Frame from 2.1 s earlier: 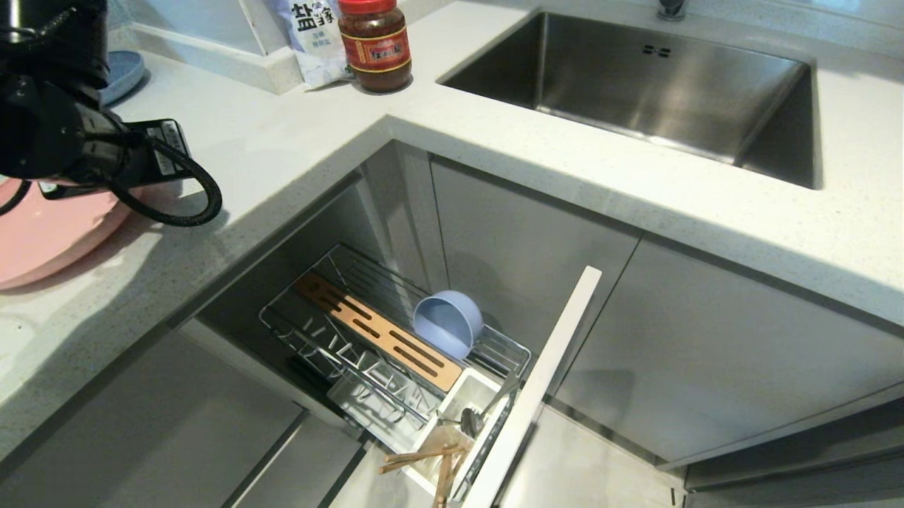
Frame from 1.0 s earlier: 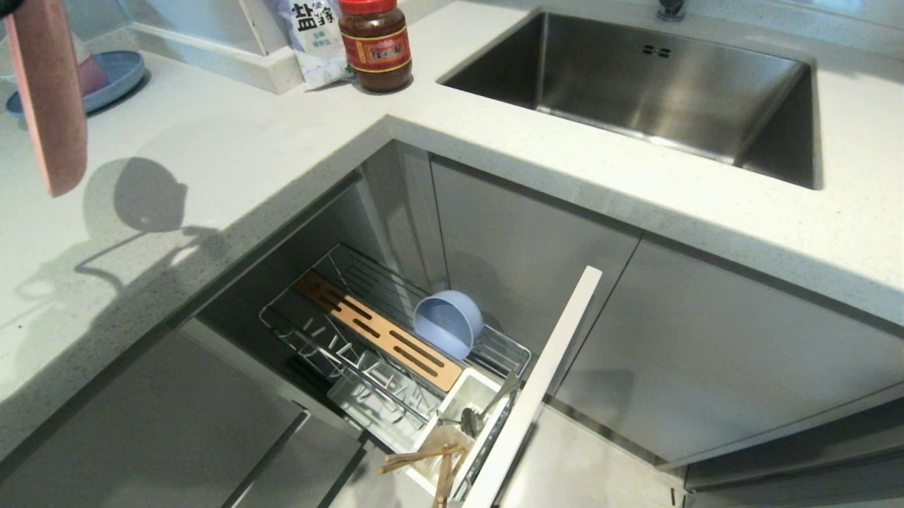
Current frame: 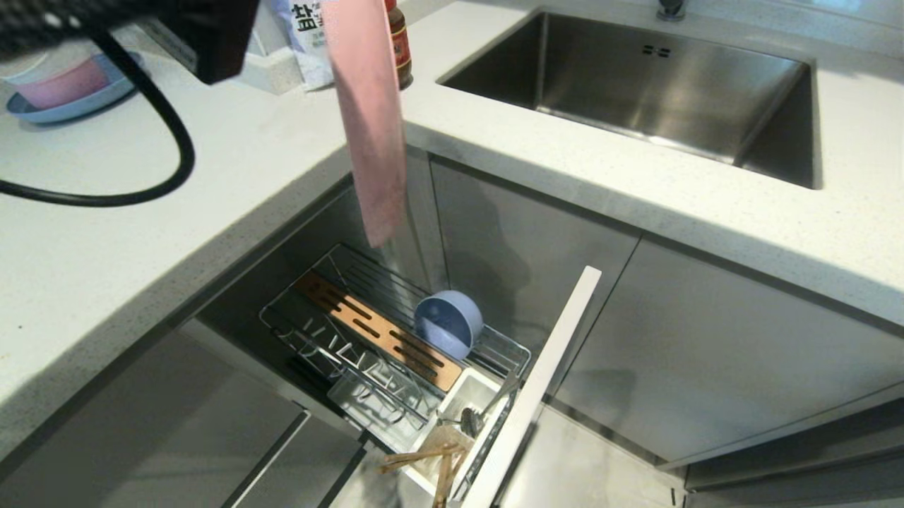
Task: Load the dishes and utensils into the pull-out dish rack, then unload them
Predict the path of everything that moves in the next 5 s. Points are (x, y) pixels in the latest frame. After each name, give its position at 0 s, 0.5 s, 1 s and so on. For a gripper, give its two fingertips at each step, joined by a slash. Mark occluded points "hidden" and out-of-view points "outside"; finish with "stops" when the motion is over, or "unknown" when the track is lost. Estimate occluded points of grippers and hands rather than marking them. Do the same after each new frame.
pink plate: (362, 92) (413, 257) (382, 321) (371, 337) (381, 349) (387, 357) (381, 356) (379, 359) (378, 362) (372, 358) (371, 357)
robot's left gripper: outside (424, 145)/(427, 142) (363, 231)/(364, 228) (339, 251)/(340, 248) (356, 284)/(357, 282) (358, 290)/(359, 288) (356, 289)/(357, 287) (358, 298)/(359, 296) (358, 304)/(358, 303) (351, 309)/(352, 307) (349, 318)/(353, 307)

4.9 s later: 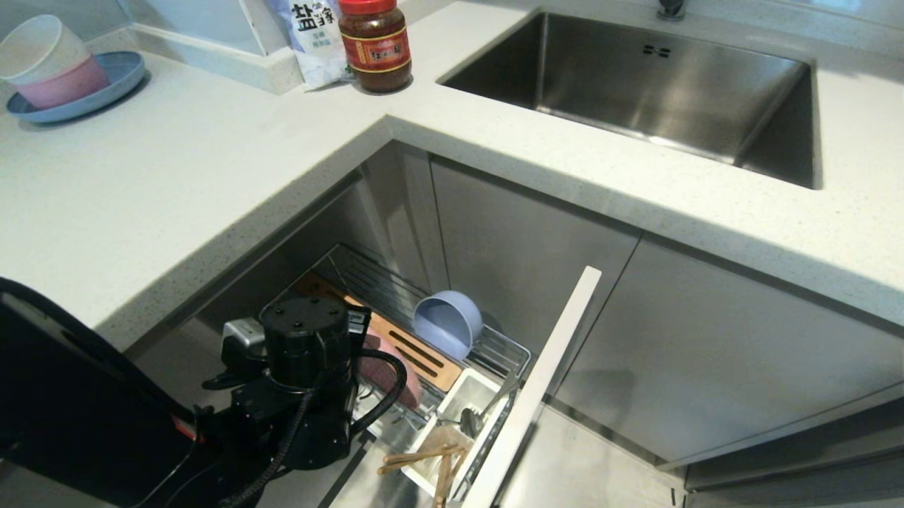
robot's left gripper: (350, 314)/(352, 309) (343, 331)/(356, 290) (328, 342)/(351, 283) (303, 324)/(318, 266) (262, 268)/(262, 266) (89, 214)/(89, 212) outside outside outside outside outside

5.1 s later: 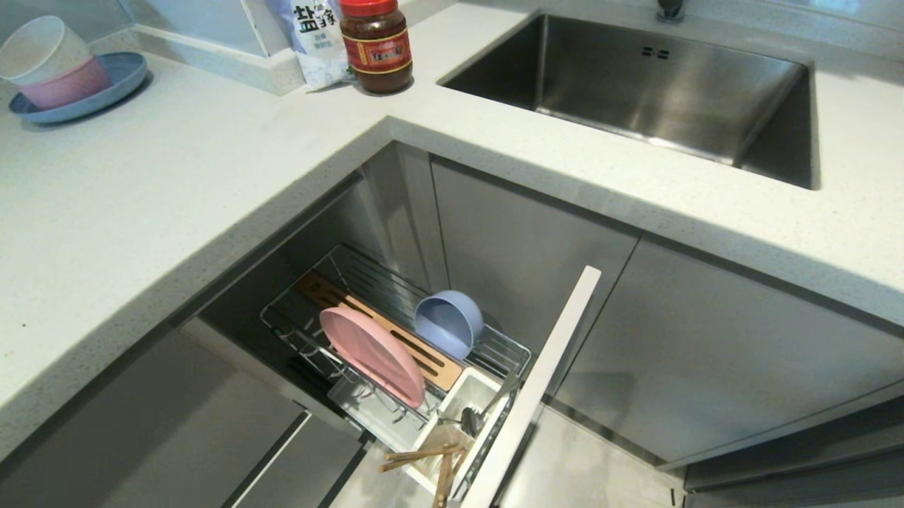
robot's left gripper: outside outside outside outside outside outside outside outside (184, 156)/(185, 154) (301, 270)/(303, 269) (351, 322)/(352, 321)

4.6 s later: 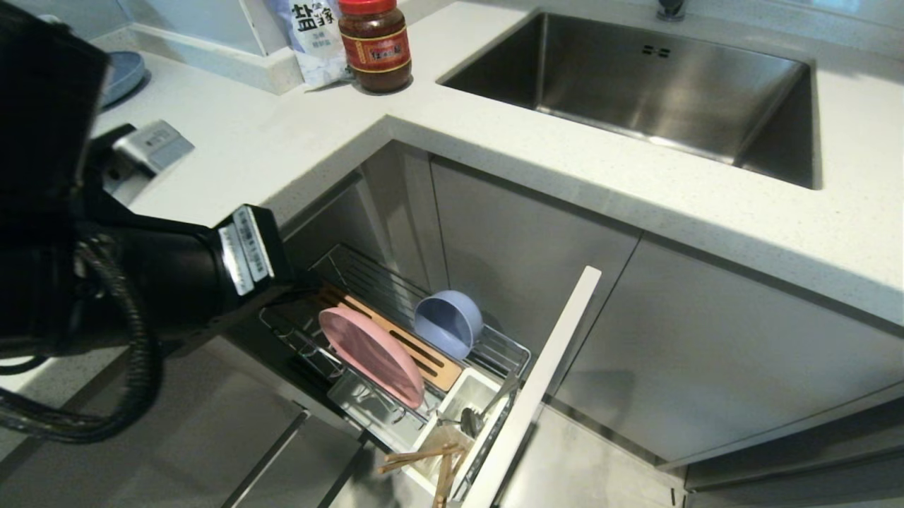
pink plate: (371, 357) (371, 357) (371, 357) (371, 357) (371, 357) (371, 357) (371, 357) (371, 355) (364, 342) (352, 320) (341, 298)
robot's left gripper: (317, 283)/(318, 282) (356, 328)/(357, 328) (352, 350)/(379, 341) (336, 359)/(399, 336) (336, 356)/(405, 325) (342, 353)/(412, 320) (347, 360)/(416, 326) (363, 354)/(401, 335) (378, 345)/(387, 340) (377, 332)/(386, 327) (371, 296)/(378, 292)

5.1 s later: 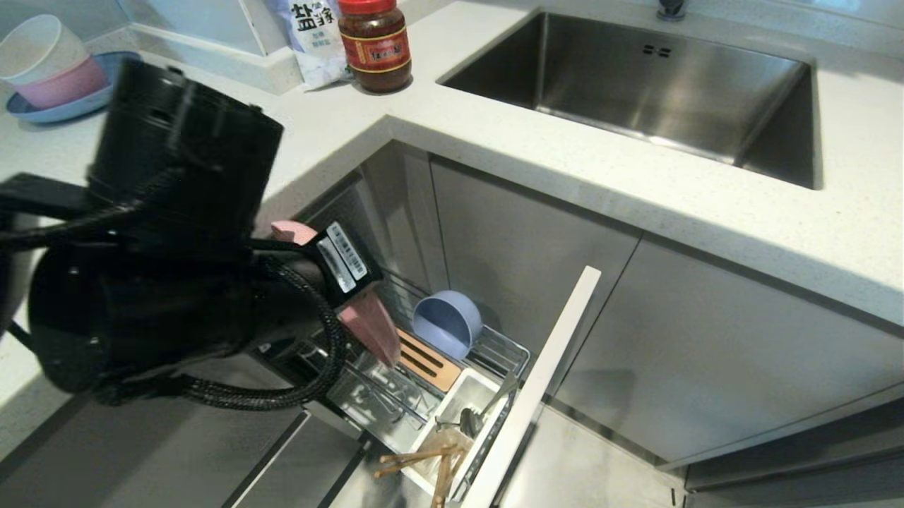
pink plate: (338, 292) (260, 213) (93, 110) (0, 87) hidden hidden (0, 153) (2, 169) (14, 179) (26, 190) (32, 195)
robot's left gripper: (369, 285)/(376, 280) (290, 200)/(296, 191) outside outside outside outside outside (3, 215)/(17, 220) outside/(51, 229) outside/(98, 224) (47, 184)/(164, 193)

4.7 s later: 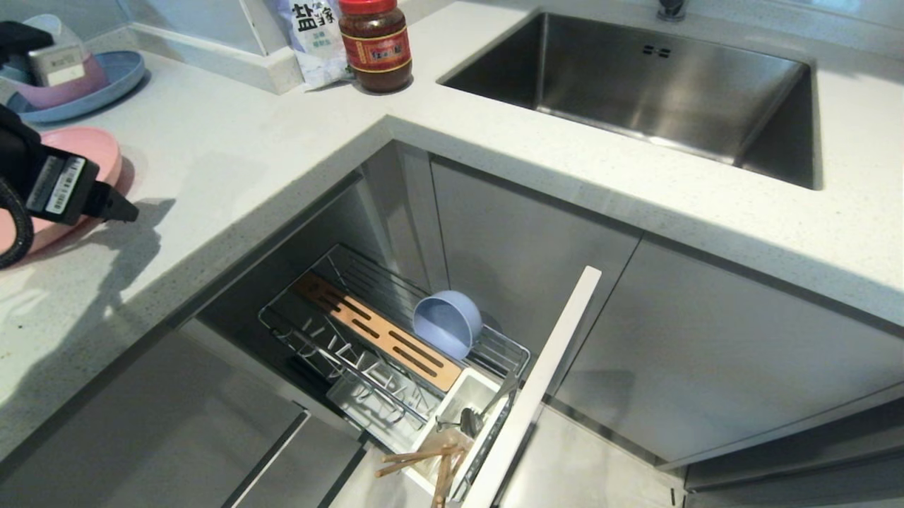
robot's left gripper: (12, 178)/(131, 213) (63, 199)/(137, 185) (121, 172)/(121, 171) (294, 238)/(295, 237) (382, 290)/(383, 289) (416, 327)/(426, 319) (415, 344)/(453, 315) (430, 333)/(476, 303) (434, 328)/(483, 297) (445, 322)/(475, 304) (463, 315)/(465, 315)

